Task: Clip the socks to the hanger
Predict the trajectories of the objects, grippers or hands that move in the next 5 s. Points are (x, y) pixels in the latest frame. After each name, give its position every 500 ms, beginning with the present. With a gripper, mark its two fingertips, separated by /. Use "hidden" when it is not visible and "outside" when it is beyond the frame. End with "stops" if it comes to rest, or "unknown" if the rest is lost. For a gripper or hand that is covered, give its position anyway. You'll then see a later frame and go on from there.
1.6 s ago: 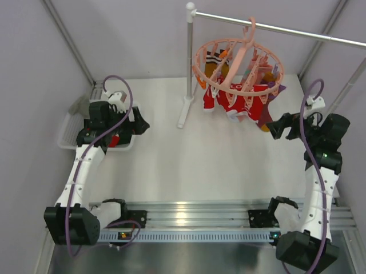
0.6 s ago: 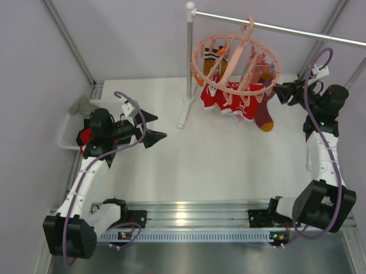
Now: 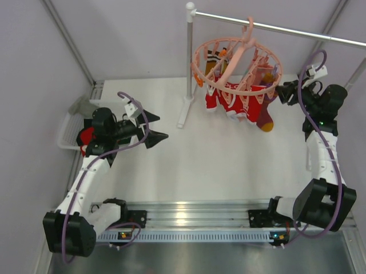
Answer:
robot's left gripper: (160, 118)/(168, 134) (162, 119)/(170, 135) (163, 120)/(170, 136) (163, 120)/(170, 137) (172, 120)/(179, 136) (213, 133)/(217, 144) (239, 119)/(245, 128) (246, 111)/(251, 118) (240, 105)/(248, 113) (246, 106)/(249, 109) (246, 106)/(249, 109)
robot's right gripper: (275, 86)/(283, 83) (273, 92)/(280, 89) (272, 92)/(280, 88) (271, 87)/(277, 85) (266, 89)/(266, 89) (256, 99)/(256, 99) (252, 101)/(252, 101) (251, 100)/(251, 100) (250, 100)/(250, 100) (249, 101)/(249, 101) (246, 103)/(251, 102)

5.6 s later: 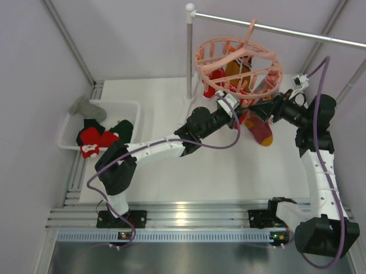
dark green sock with yellow cuff: (121, 131) (121, 131) (121, 131) (121, 131) (121, 131) (121, 131) (121, 131) (121, 131) (121, 131) (120, 129) (118, 122)
robot's left gripper: (246, 105)/(248, 108) (246, 106)/(249, 109) (246, 105)/(249, 108) (247, 105)/(250, 107) (246, 106)/(250, 111) (200, 98)/(208, 109) (104, 110)/(116, 112) (101, 115)/(111, 117) (118, 122)/(127, 126) (124, 125)/(124, 125) (116, 105)/(116, 105)
robot's right gripper: (250, 106)/(257, 103) (247, 104)/(254, 103) (245, 101)/(251, 99) (243, 101)/(249, 100) (246, 100)/(247, 100) stops

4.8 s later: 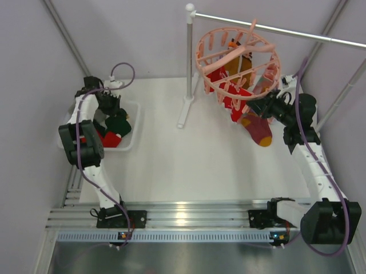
dark green sock with yellow cuff: (118, 122) (119, 122) (120, 122) (120, 122) (120, 123) (120, 123) (120, 123) (119, 124) (114, 125) (110, 125) (110, 126)
robot's left gripper: (120, 115)/(120, 115) (116, 106)/(116, 106) (117, 115)/(122, 116) (126, 119)/(131, 121) (130, 121)/(130, 121) (118, 113)/(118, 113) (127, 120)/(132, 123) (130, 124)/(130, 124) (112, 112)/(112, 112) (86, 130)/(92, 129) (109, 119)/(117, 122)

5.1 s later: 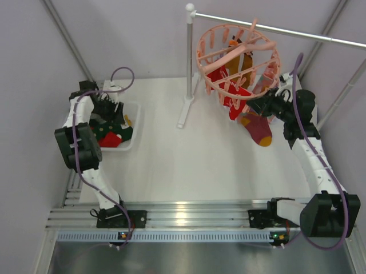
dark green sock with yellow cuff: (110, 127) (110, 127) (111, 127) (110, 125) (109, 123) (108, 123) (112, 126) (113, 126) (114, 125) (112, 119) (165, 117)
robot's left gripper: (117, 120)/(124, 123) (123, 124)/(124, 125) (120, 119)/(123, 121) (118, 120)/(123, 123) (119, 119)/(120, 119) (119, 115)/(119, 115) (122, 119)/(122, 119) (125, 123)/(129, 126) (128, 121)/(128, 121) (115, 110)/(115, 110) (164, 94)/(164, 94)

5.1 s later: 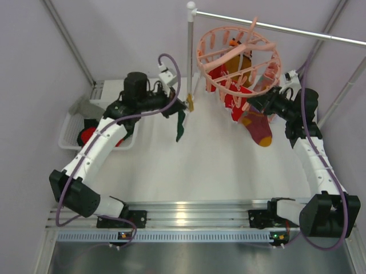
dark green sock with yellow cuff: (184, 118) (223, 139) (235, 131) (238, 128) (240, 126) (243, 123) (246, 119) (250, 117) (258, 112) stops
robot's left gripper: (185, 106)/(185, 106) (230, 131)/(230, 131) (240, 118)/(240, 118) (243, 115)/(243, 115) (243, 114)/(246, 116) (228, 115)/(237, 123) (228, 106)/(236, 116) (229, 108)/(236, 119) (217, 111)/(224, 123) (210, 116)/(218, 127) (208, 117)/(216, 128)
robot's right gripper: (249, 99)/(249, 99) (248, 99)/(249, 99) (248, 99)/(249, 99) (248, 99)/(249, 99) (246, 100)/(251, 101) (246, 100)/(252, 101) (246, 98)/(256, 97) (257, 99)/(268, 99) (267, 92)/(277, 93) (276, 88)/(290, 87) (273, 99)/(286, 95)

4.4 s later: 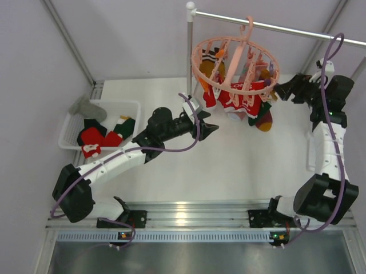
dark green sock with yellow cuff: (262, 109) (261, 111) (260, 114) (259, 116) (260, 116) (259, 116) (257, 117) (254, 117) stops
robot's left gripper: (211, 115)/(218, 126) (209, 117)/(216, 128) (207, 119)/(215, 130) (206, 119)/(214, 130) (205, 119)/(214, 129) (208, 122)/(216, 132) (229, 118)/(234, 128) (242, 112)/(249, 123) (242, 101)/(251, 113) (244, 98)/(251, 106) (247, 100)/(250, 103)
robot's right gripper: (276, 87)/(289, 87) (275, 95)/(288, 91) (265, 106)/(279, 102) (256, 102)/(270, 99) (256, 96)/(271, 95) (259, 95)/(261, 95) (251, 98)/(253, 99) stops

